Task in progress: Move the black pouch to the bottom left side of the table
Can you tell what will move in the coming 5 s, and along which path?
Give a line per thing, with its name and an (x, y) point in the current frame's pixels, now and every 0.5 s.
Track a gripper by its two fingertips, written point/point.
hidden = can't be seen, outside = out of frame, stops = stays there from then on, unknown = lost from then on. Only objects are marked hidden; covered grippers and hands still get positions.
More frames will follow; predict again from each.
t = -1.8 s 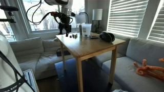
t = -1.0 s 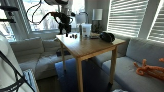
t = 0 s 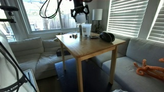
gripper: (87, 20)/(77, 22) (94, 17)/(84, 20) (95, 18)/(86, 21) (99, 23)/(91, 25) (103, 27)/(95, 29) (104, 31)/(96, 32) (103, 33)/(97, 34) (104, 35)/(98, 35) (104, 36)/(99, 37) (102, 37)/(101, 37) (103, 32)/(102, 32)

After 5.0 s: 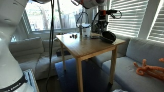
black pouch: (108, 37) (103, 29) (96, 22) (89, 18) (83, 21) (80, 22) (70, 23) (64, 24) (62, 25) (62, 28) (63, 30)
gripper: (103, 32)/(102, 32) (104, 19)/(103, 19) (101, 7)/(100, 7) (90, 6)/(88, 7) (85, 9)/(83, 9) (81, 10)/(79, 10) (70, 11)/(69, 11) (61, 13)/(60, 13) (61, 14)/(60, 14) (61, 18)/(60, 18) (63, 23)/(61, 23)

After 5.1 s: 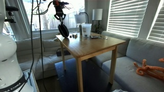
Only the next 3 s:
black pouch: (64, 31) (64, 33) (64, 34) stops
gripper: (63, 23)/(62, 23) (63, 27)/(63, 27) (64, 30)/(63, 30) (65, 30)/(64, 30) (67, 24)/(62, 25) (69, 14)/(62, 17) (68, 13)/(60, 16)

